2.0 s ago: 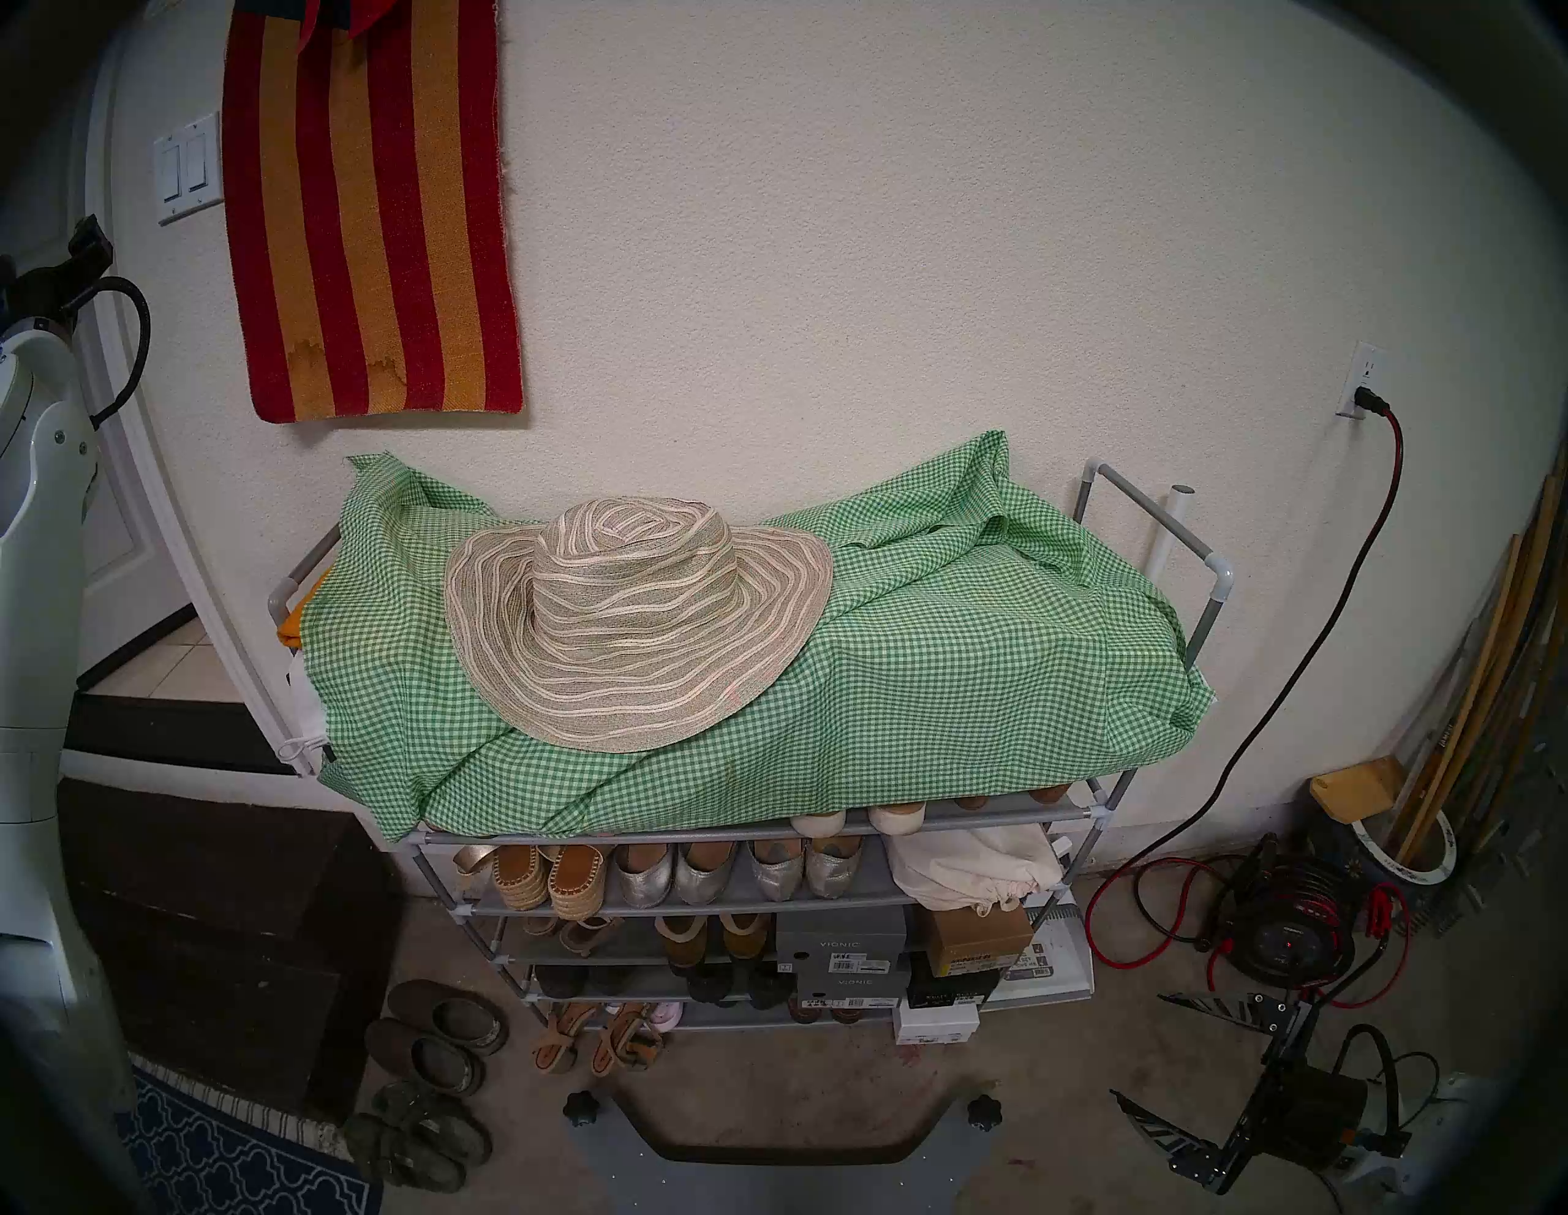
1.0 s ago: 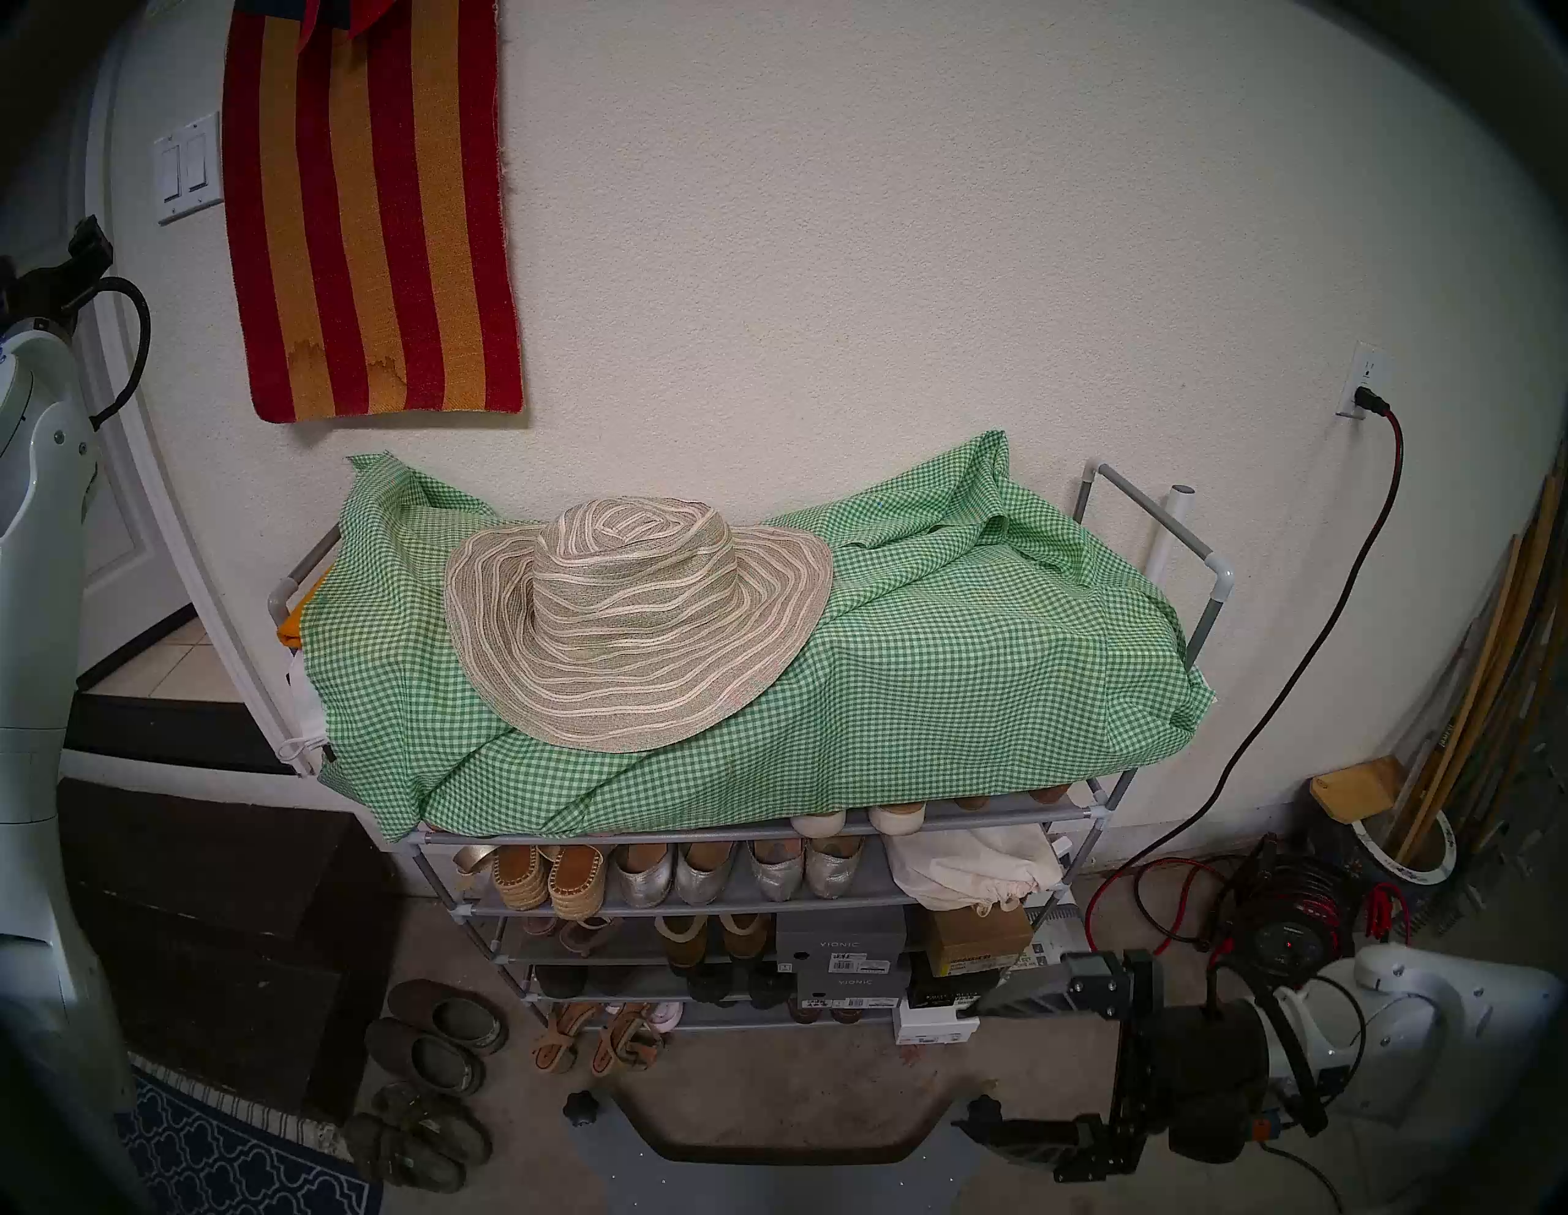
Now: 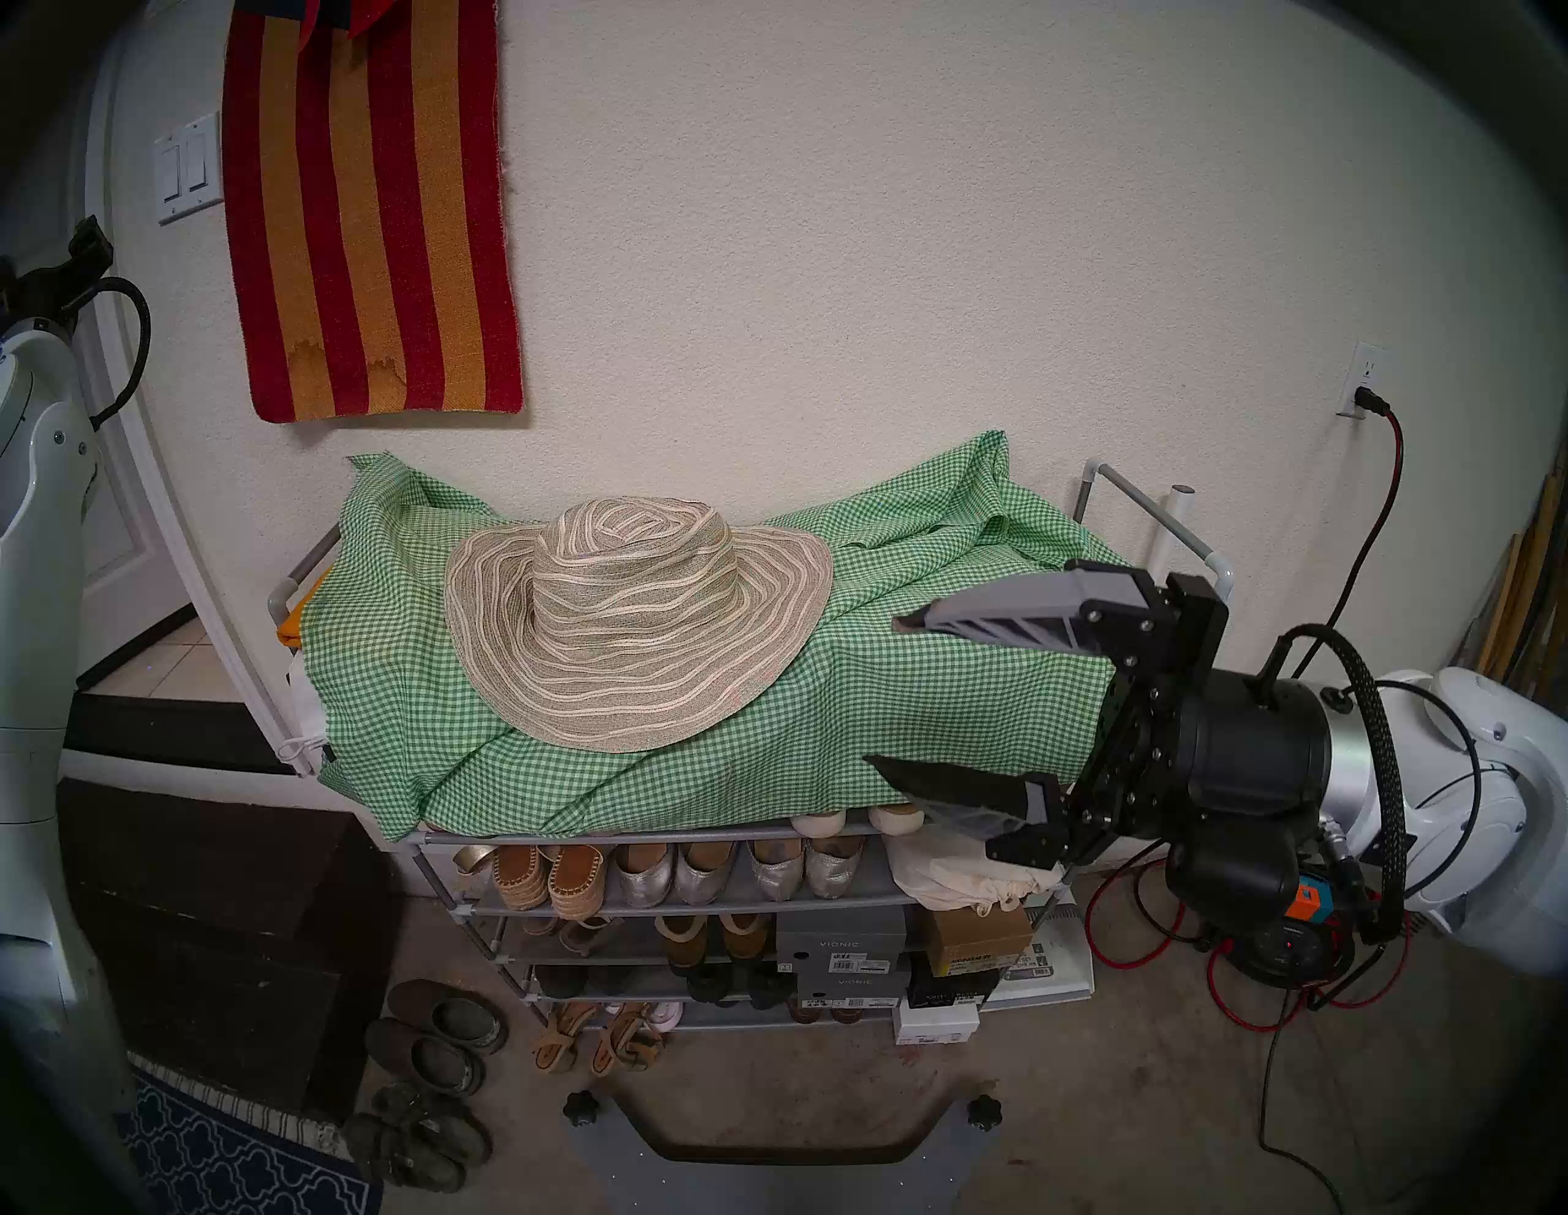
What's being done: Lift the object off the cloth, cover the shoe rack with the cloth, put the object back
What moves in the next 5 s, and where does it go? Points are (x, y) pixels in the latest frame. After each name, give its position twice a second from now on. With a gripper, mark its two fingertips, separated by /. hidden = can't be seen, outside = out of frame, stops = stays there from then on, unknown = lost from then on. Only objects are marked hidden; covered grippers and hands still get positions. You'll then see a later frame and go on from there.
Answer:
robot's right gripper: (917, 617)/(884, 754) (899, 602)/(872, 740) (888, 597)/(877, 723) (885, 606)/(887, 719) (887, 608)/(894, 714) (886, 629)/(896, 730) (901, 569)/(906, 671) (903, 563)/(914, 660) (903, 569)/(912, 664) (916, 518)/(912, 621) (922, 501)/(911, 607)

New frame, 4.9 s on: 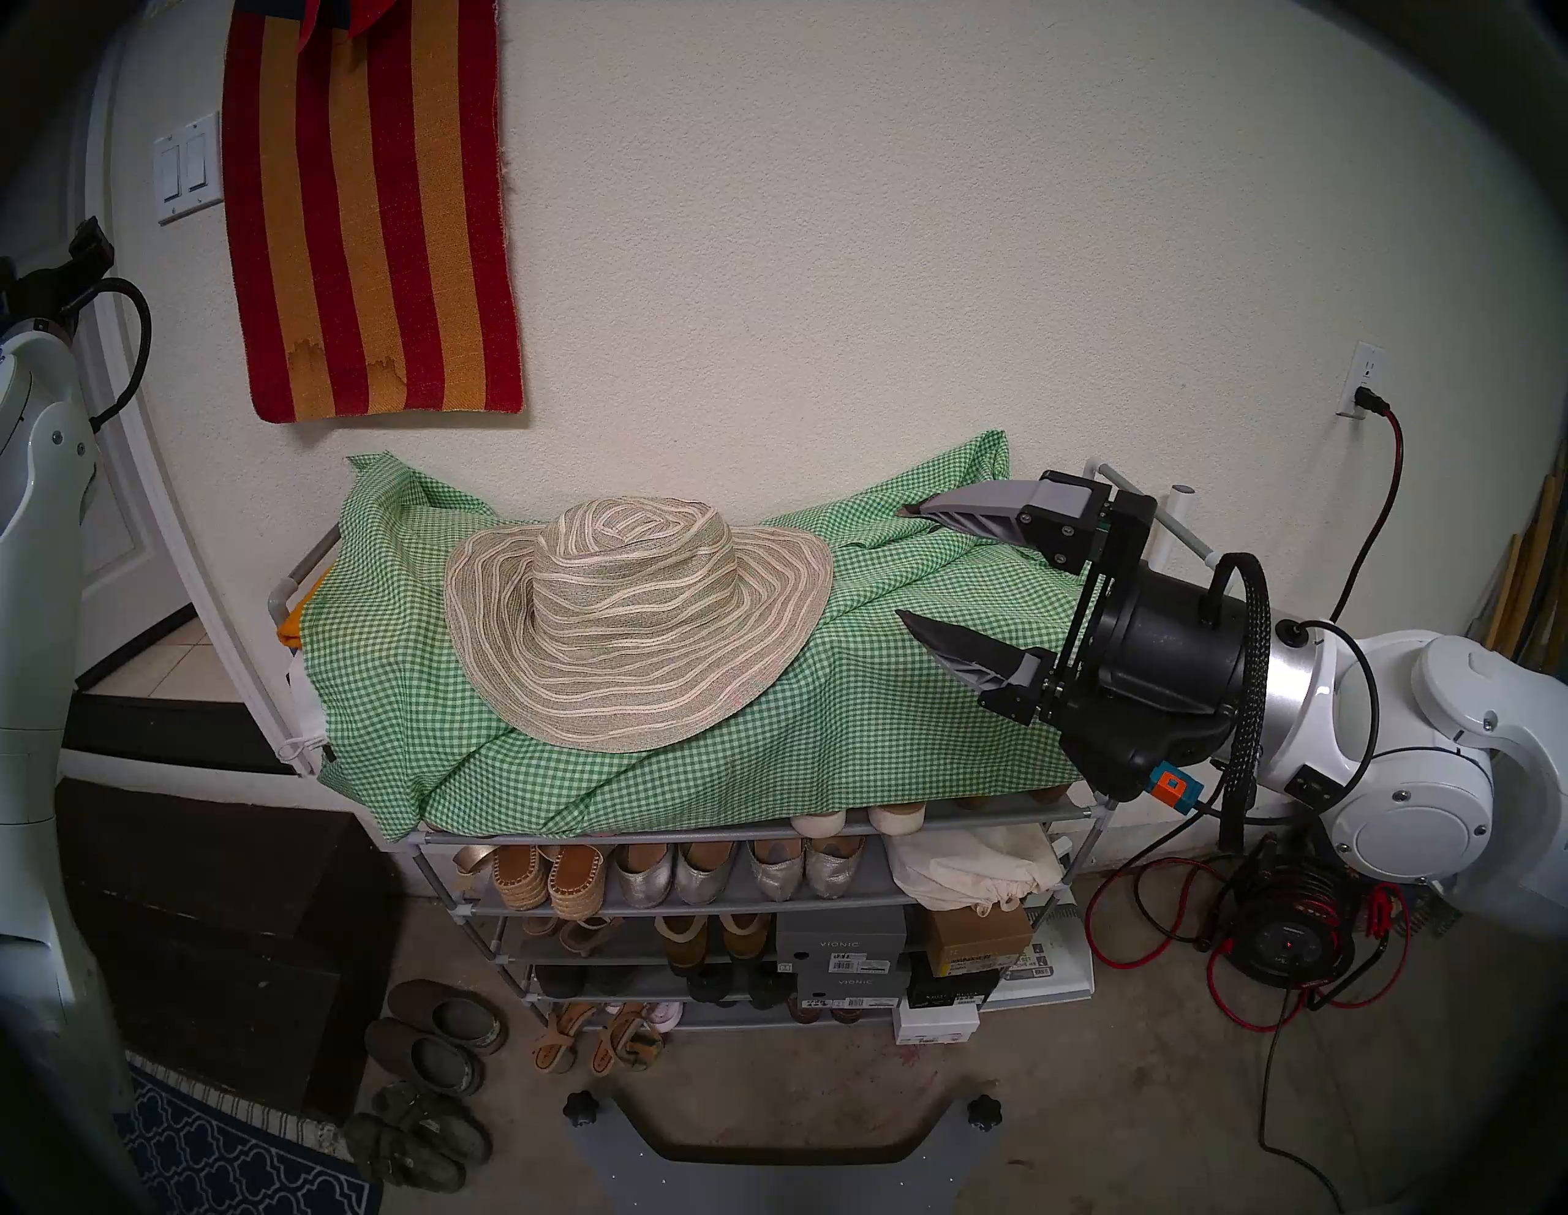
robot's right gripper: (921, 504)/(911, 610) (926, 504)/(919, 606) (924, 538)/(927, 628) (923, 556)/(933, 638) (925, 558)/(939, 634) (930, 558)/(941, 634) (941, 521)/(922, 618) (947, 484)/(898, 591) (927, 490)/(862, 590) (855, 511)/(794, 604) (782, 522)/(727, 608)

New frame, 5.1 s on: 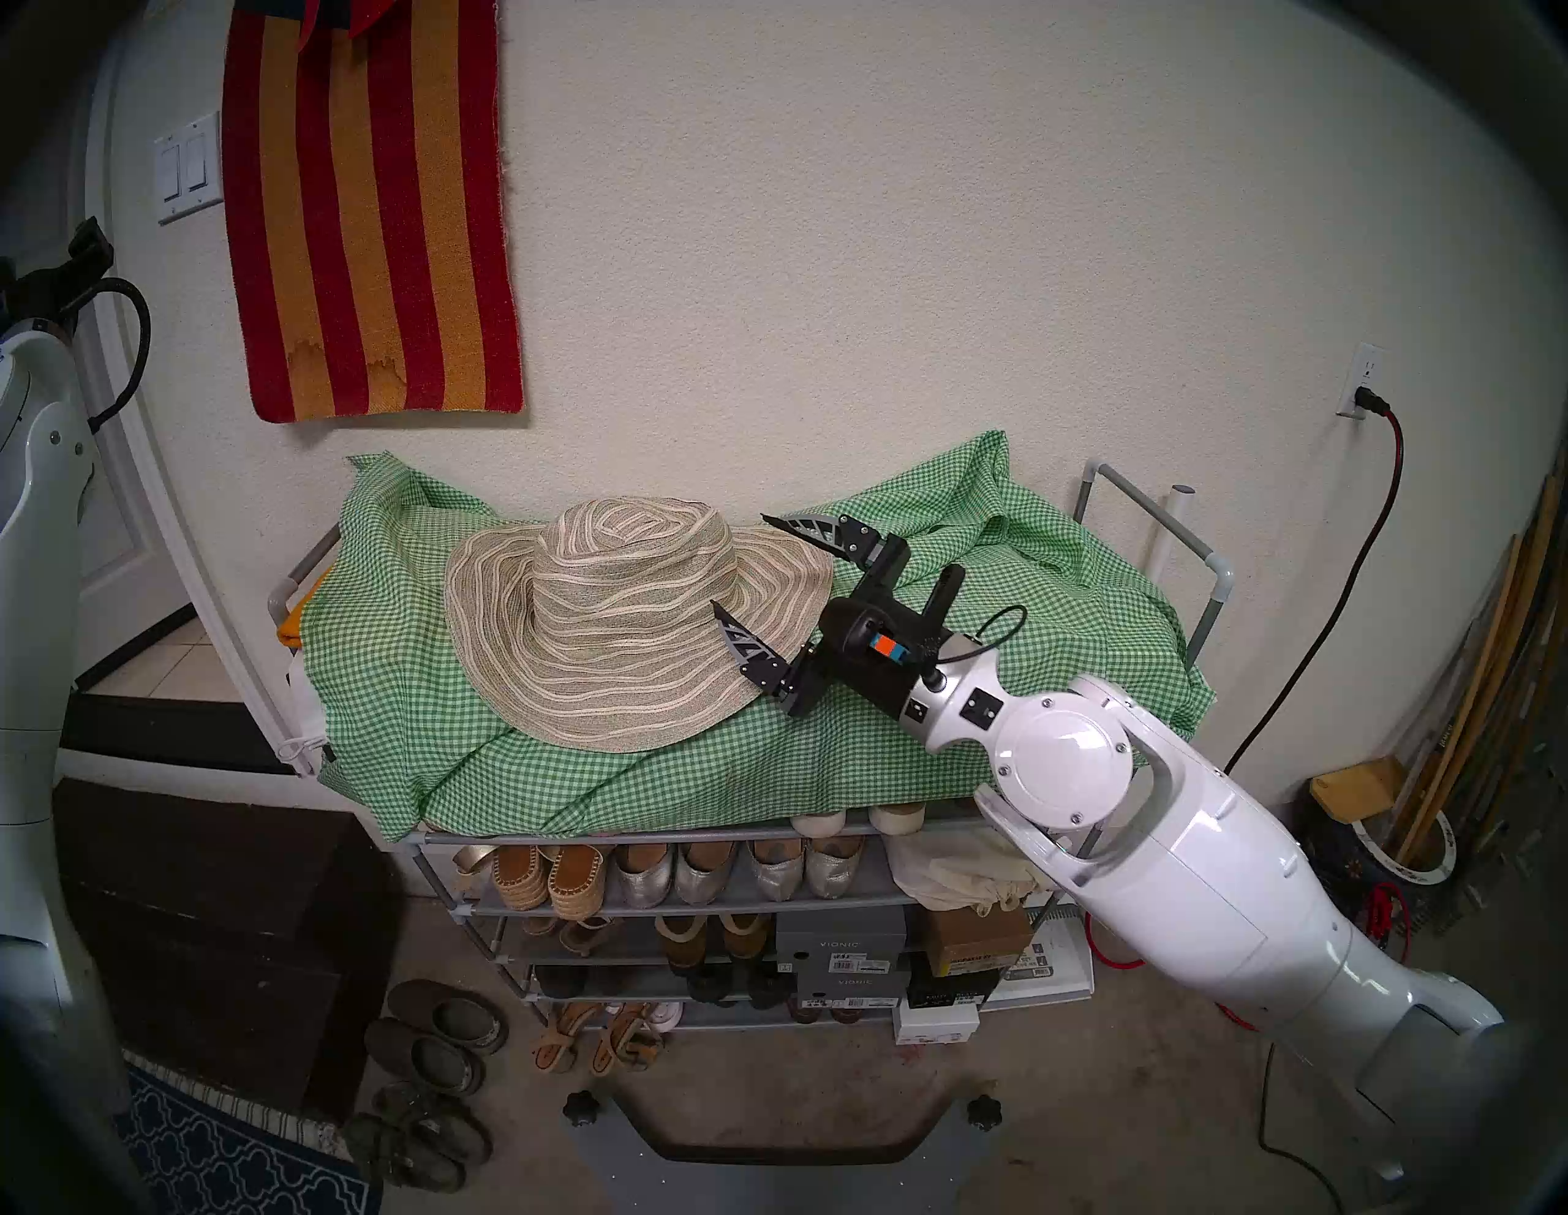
striped beige sun hat: (637, 622) (637, 622) (637, 622) (637, 622) (637, 622) (633, 600) (616, 481) (619, 374) (674, 254) (753, 152) (804, 236)
robot's right gripper: (773, 521)/(719, 604) (736, 495)/(681, 565) (709, 469)/(662, 543) (730, 446)/(705, 536) (663, 537)/(672, 625) (636, 546)/(655, 620) (633, 406)/(632, 409) (668, 290)/(667, 295) (744, 164)/(741, 168) (890, 27)/(887, 30) (1074, 64)/(1071, 65)

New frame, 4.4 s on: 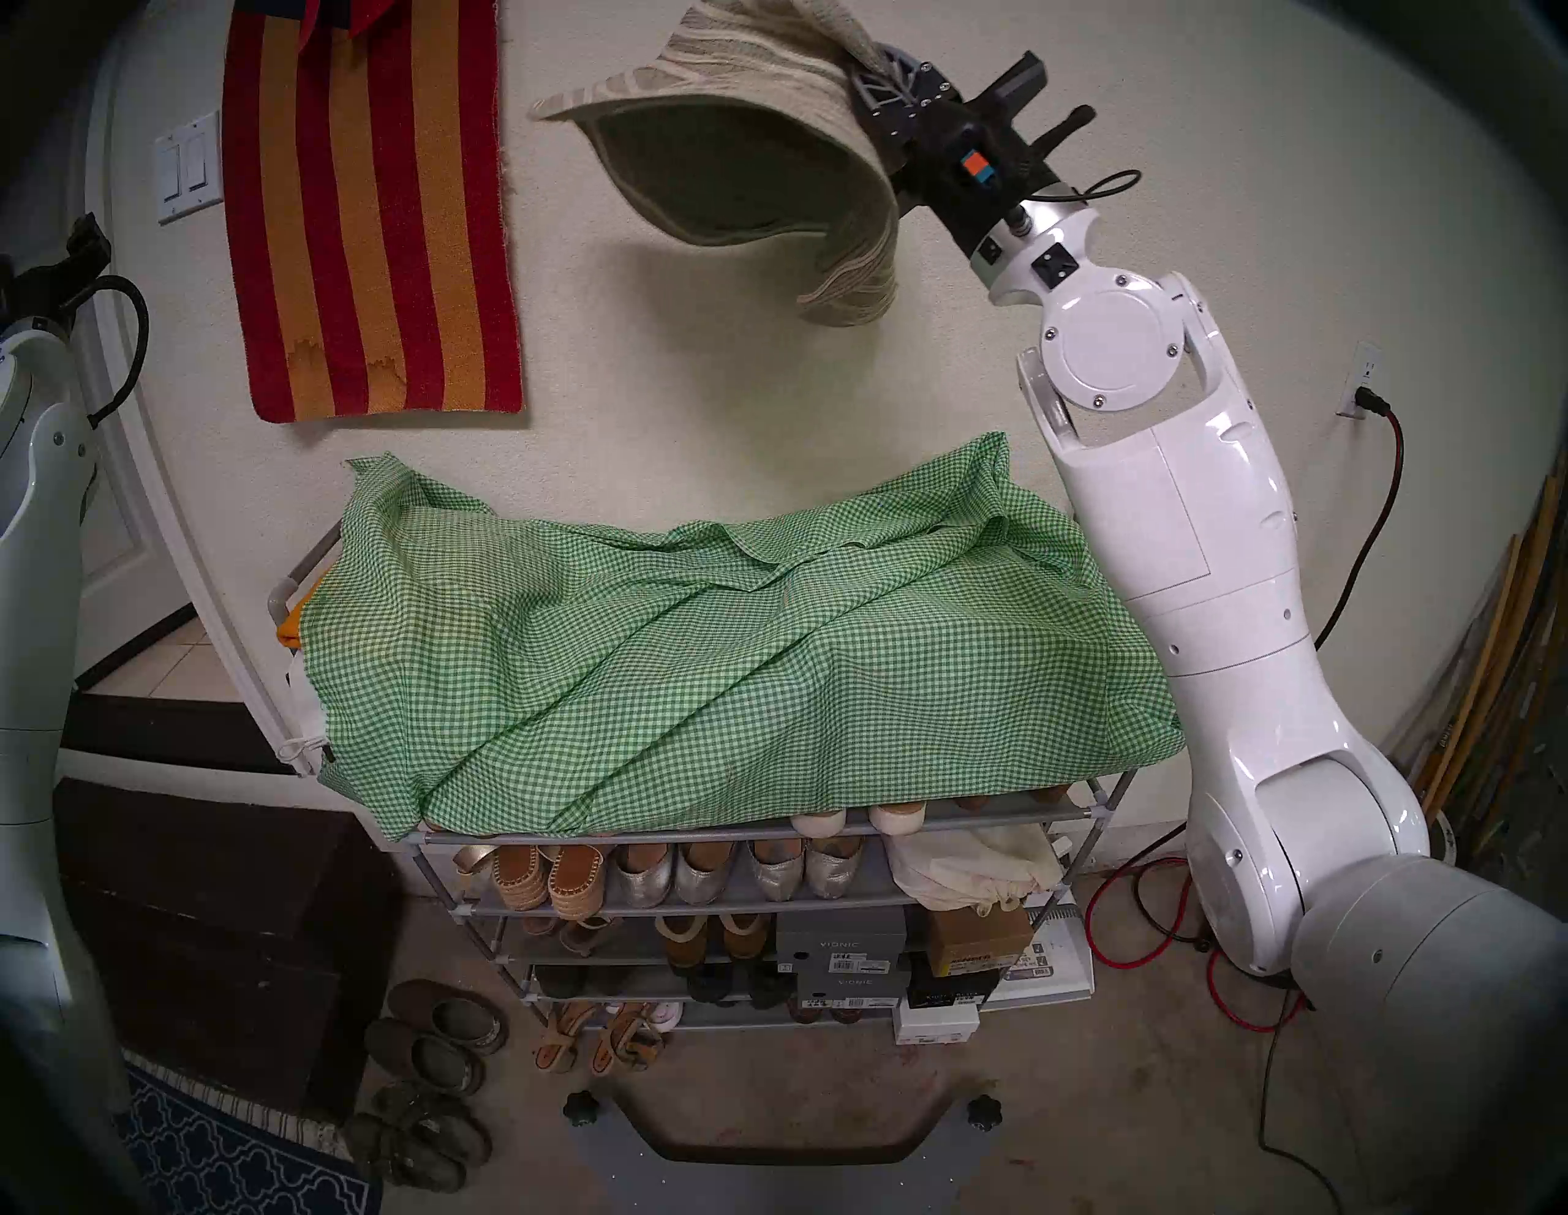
striped beige sun hat: (742, 135) (794, 219) (845, 303) (897, 387) (982, 372) (1058, 352) (1075, 338) stops
robot's left gripper: outside outside outside outside outside outside outside outside outside outside (363, 136)/(448, 125)
robot's right gripper: (846, 40)/(842, 43) (1042, 45)/(1039, 46) (1070, 151)/(1066, 153) (963, 275)/(961, 278) (1029, 248)/(1027, 252) (1108, 223)/(1106, 227) (1144, 208)/(1142, 211) stops

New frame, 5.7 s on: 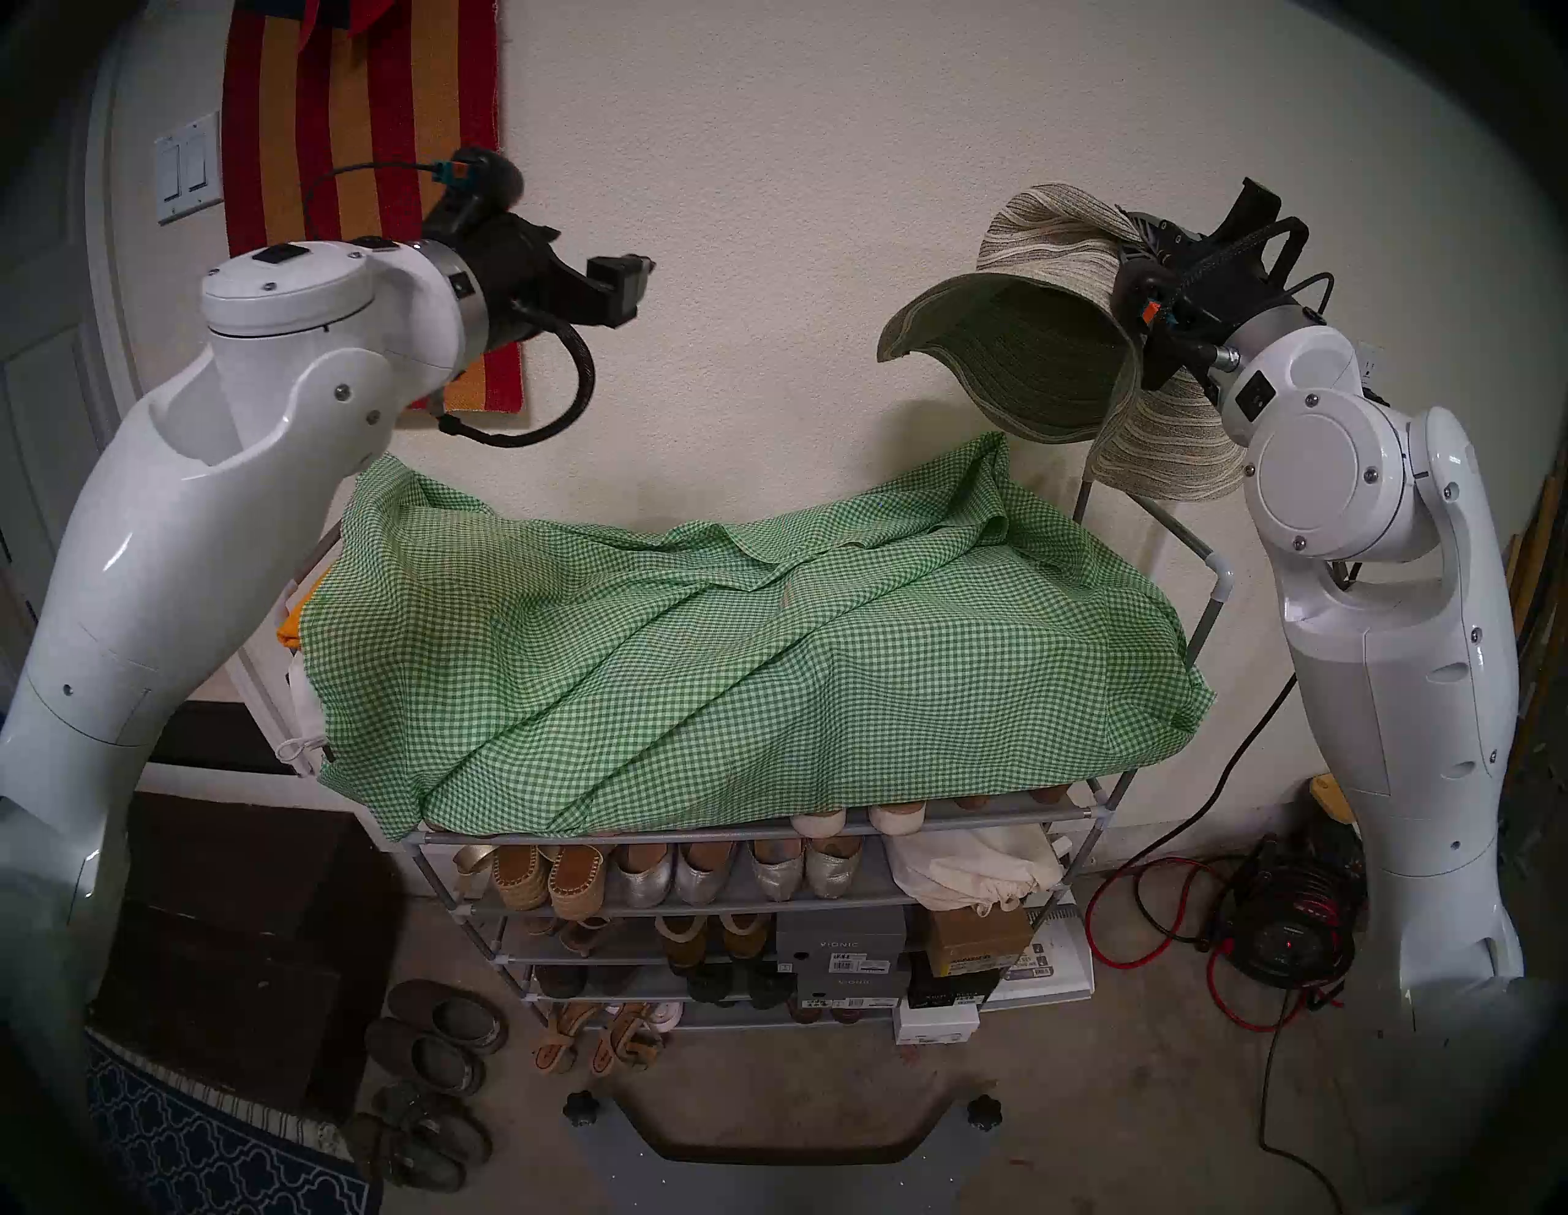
robot's left gripper: (565, 215)/(654, 243) (634, 279)/(716, 321) (632, 265)/(717, 309) (632, 260)/(719, 303) (649, 407)/(712, 453) (687, 470)/(737, 519) (697, 491)/(744, 535) (672, 498)/(718, 540) (681, 504)/(726, 541) (733, 513)/(734, 514) (785, 474)/(786, 476)

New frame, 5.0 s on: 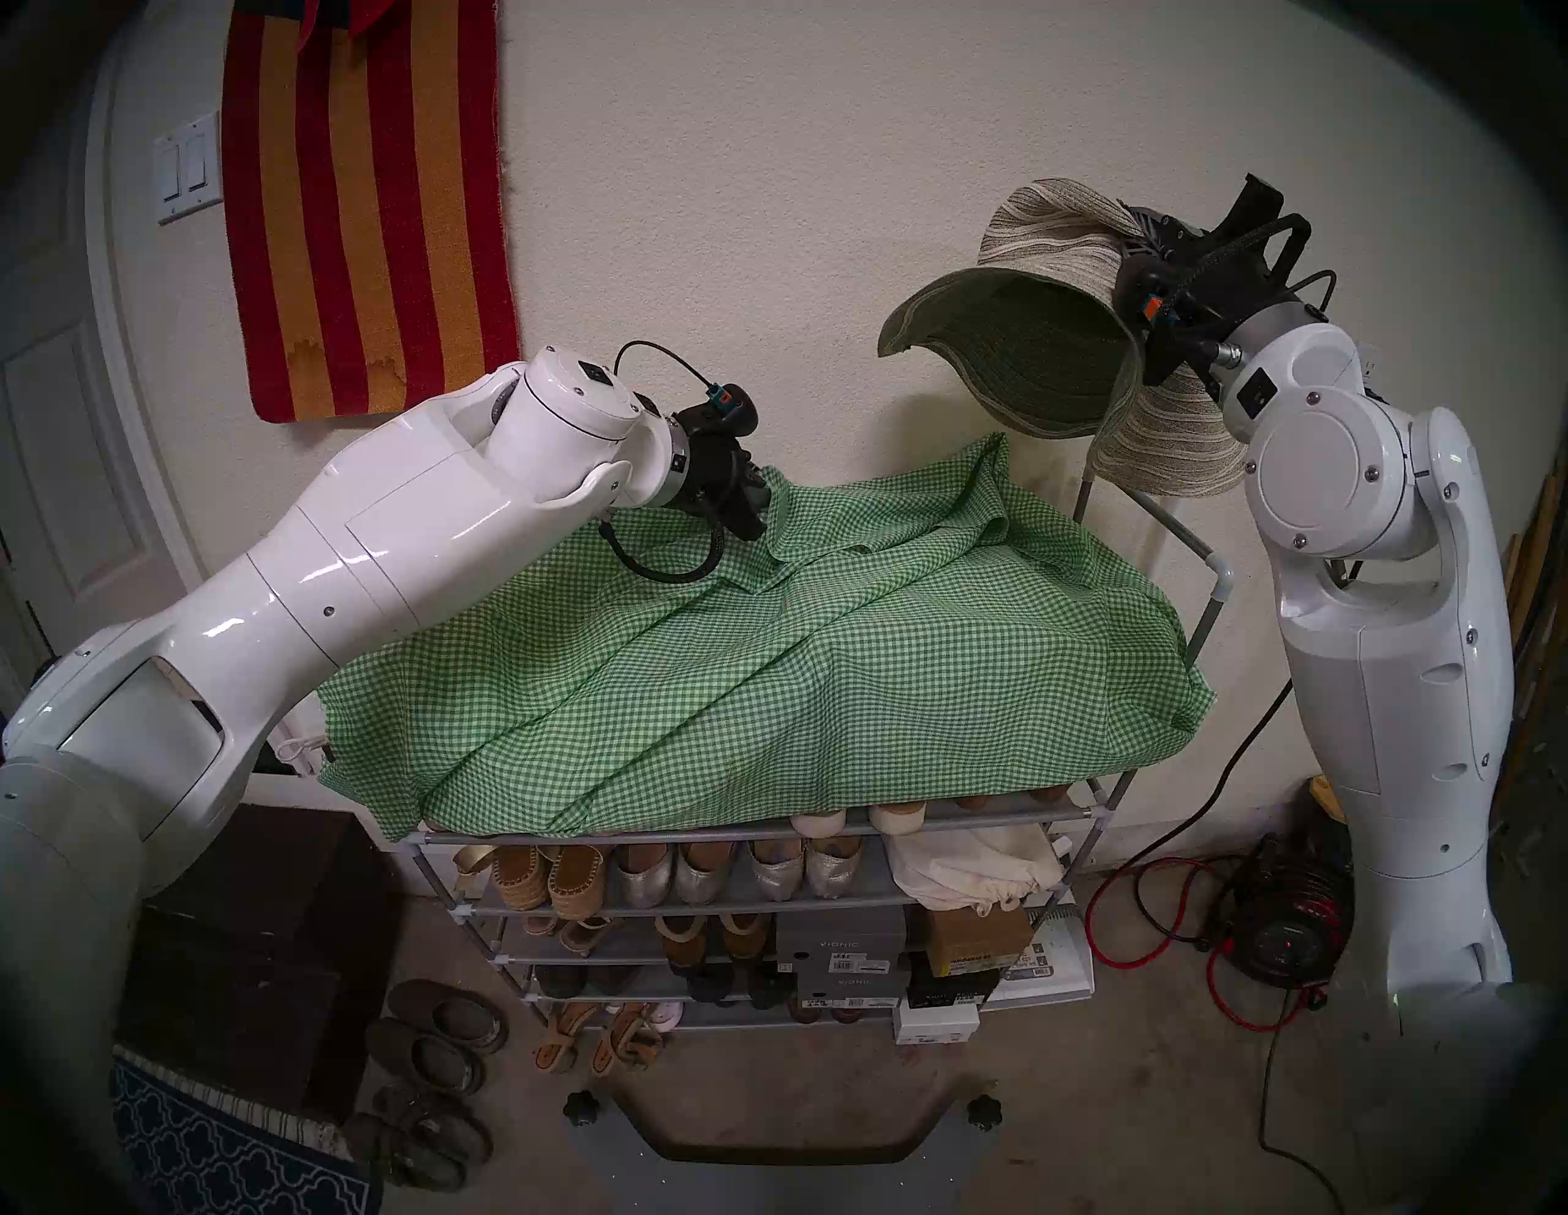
green checkered cloth: (747, 644) (751, 642) (757, 656) (749, 655) (740, 665) (747, 690) (749, 700) (740, 729) (711, 812) (705, 892) (703, 906)
robot's left gripper: (785, 474)/(786, 476) (788, 448)/(790, 450) (814, 667)/(815, 670) (720, 565)/(721, 568) (556, 409)/(558, 411) (631, 688)/(632, 691) (636, 797)/(637, 801) (620, 1002)/(621, 1006) (521, 1117)/(522, 1120) (485, 1104)/(486, 1107) (494, 1104)/(495, 1106)

